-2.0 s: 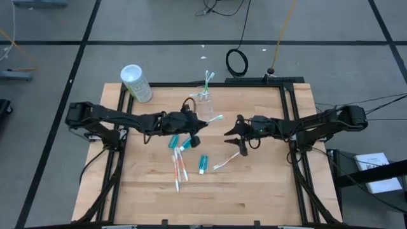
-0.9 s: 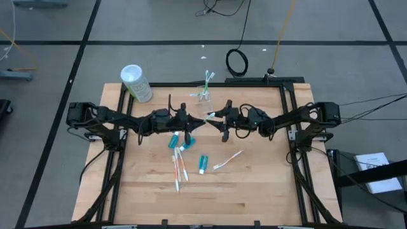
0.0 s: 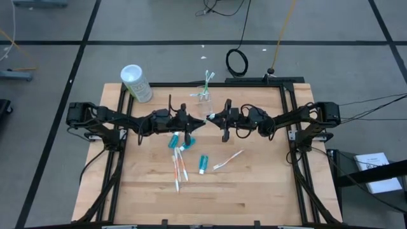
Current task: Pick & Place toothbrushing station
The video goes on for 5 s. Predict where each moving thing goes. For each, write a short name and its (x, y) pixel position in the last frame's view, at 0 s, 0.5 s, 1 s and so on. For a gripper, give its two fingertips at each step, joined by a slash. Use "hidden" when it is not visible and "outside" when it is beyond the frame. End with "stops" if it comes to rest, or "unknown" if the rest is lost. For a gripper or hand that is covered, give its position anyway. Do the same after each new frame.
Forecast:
green and white toothbrush: (207, 120) (207, 121) (207, 113) (203, 88) stops
robot's left gripper: (205, 122)/(206, 122) (205, 118)/(205, 121) (202, 118)/(203, 122) (198, 118)/(199, 122) (198, 118)/(199, 122) (198, 118)/(199, 122) (197, 119)/(199, 122) (197, 119)/(199, 122) (197, 119)/(199, 122) (197, 119)/(198, 122) (187, 128)/(188, 131)
robot's right gripper: (207, 117)/(207, 117) (207, 117)/(207, 117) (207, 107)/(207, 107) (203, 80)/(203, 80) (206, 75)/(207, 74) (204, 80)/(204, 80) (204, 84)/(204, 83) (203, 85)/(206, 82) (204, 93)/(205, 88) (208, 124)/(208, 118) (217, 129)/(217, 124)

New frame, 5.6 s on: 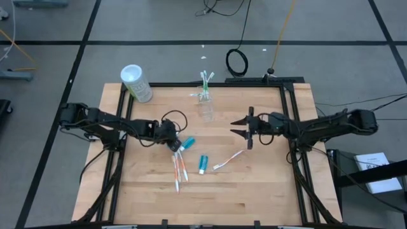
teal toothpaste tube: hidden hidden hidden hidden hidden (193, 128) (210, 125) (216, 125) (217, 125) (216, 121) (213, 108)
robot's left gripper: (173, 137)/(177, 140) (168, 142)/(176, 147) (167, 139)/(175, 145) (168, 139)/(173, 144) (170, 138)/(174, 143) (191, 127)/(194, 133) (211, 124)/(213, 131) (214, 125)/(216, 132) (215, 124)/(217, 131) (213, 122)/(216, 129) (211, 126)/(214, 138)
robot's right gripper: (230, 129)/(231, 123) (233, 129)/(233, 123) (233, 129)/(233, 123) (233, 129)/(233, 123) (233, 129)/(233, 123) (233, 129)/(233, 123) (227, 125)/(228, 120) (220, 124)/(221, 115) (218, 123)/(219, 118) (219, 121)/(219, 118) (213, 105)/(214, 102)

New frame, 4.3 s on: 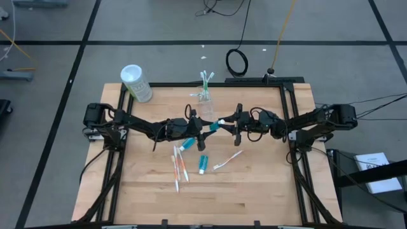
teal toothpaste tube: (217, 125) (214, 115) (211, 98) (208, 98) (206, 99) (209, 103) stops
robot's left gripper: (215, 124)/(216, 131) (212, 123)/(216, 134) (199, 118)/(204, 130) (191, 111)/(197, 121) (190, 110)/(196, 121) (189, 110)/(196, 121) (189, 110)/(196, 121) (189, 110)/(196, 121) (189, 110)/(196, 121) (191, 118)/(196, 129) (188, 130)/(193, 140)
robot's right gripper: (218, 122)/(219, 119) (216, 113)/(217, 110) (211, 95)/(213, 92) (203, 92)/(205, 89) (204, 97)/(205, 94) (206, 100)/(207, 98) (206, 101)/(208, 98) (206, 102)/(208, 97) (206, 100)/(208, 95) (207, 104)/(208, 98) (209, 140)/(208, 133)

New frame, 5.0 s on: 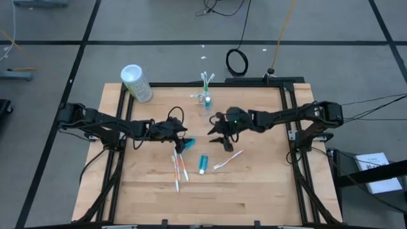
robot's left gripper: (188, 130)/(193, 140) (182, 143)/(188, 151) (178, 147)/(183, 156) (179, 147)/(181, 152) (180, 150)/(181, 153) (173, 143)/(174, 147) (174, 140)/(176, 143) (185, 140)/(187, 143) (186, 139)/(188, 143) (186, 138)/(189, 143) (189, 137)/(191, 142)
robot's right gripper: (209, 140)/(208, 133) (209, 144)/(207, 137) (209, 144)/(208, 137) (209, 144)/(208, 137) (208, 142)/(207, 136) (200, 146)/(199, 139) (192, 142)/(192, 133) (191, 139)/(191, 130) (192, 135)/(192, 131) (191, 139)/(191, 137) (191, 140)/(191, 138)

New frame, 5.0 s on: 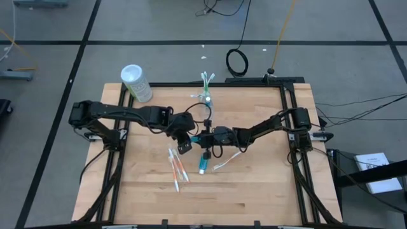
robot's left gripper: (189, 137)/(191, 142) (191, 132)/(193, 138) (189, 126)/(190, 132) (183, 128)/(185, 135) (181, 132)/(182, 139) (185, 136)/(185, 143) (186, 132)/(187, 140) (186, 131)/(188, 144) (187, 134)/(188, 143) stops

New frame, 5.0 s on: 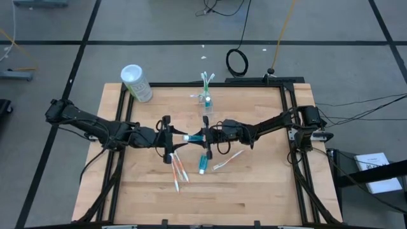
teal toothpaste tube: (193, 138) (193, 139) (193, 122) (193, 105) (197, 95) (203, 87) (205, 84) hidden hidden hidden hidden
robot's left gripper: (188, 134)/(188, 143) (188, 135)/(188, 140) (186, 120)/(187, 125) (190, 101)/(192, 105) (198, 92)/(199, 95) (200, 91)/(202, 94) (200, 93)/(202, 95) (201, 99)/(203, 101) (200, 101)/(202, 104) (200, 100)/(204, 107) (200, 99)/(205, 106)
robot's right gripper: (188, 141)/(188, 138) (188, 141)/(188, 139) (192, 143)/(192, 140) (211, 136)/(211, 132) (226, 126)/(227, 121) stops

